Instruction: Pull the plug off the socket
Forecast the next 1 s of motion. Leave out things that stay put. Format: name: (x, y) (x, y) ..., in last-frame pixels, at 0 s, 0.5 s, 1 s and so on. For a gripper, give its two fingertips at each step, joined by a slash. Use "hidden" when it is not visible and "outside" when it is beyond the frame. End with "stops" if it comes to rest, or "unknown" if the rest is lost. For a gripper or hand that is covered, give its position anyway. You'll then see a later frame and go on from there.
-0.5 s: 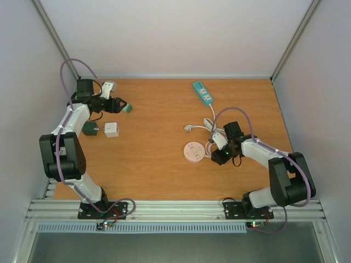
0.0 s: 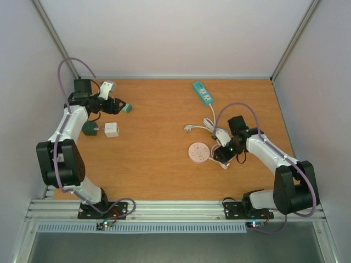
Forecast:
robot's left gripper: (114, 100)/(125, 104) (107, 97)/(124, 104) (84, 90)/(104, 94)
robot's right gripper: (215, 157)/(221, 147) (206, 121)/(214, 107) (207, 93)/(222, 79)

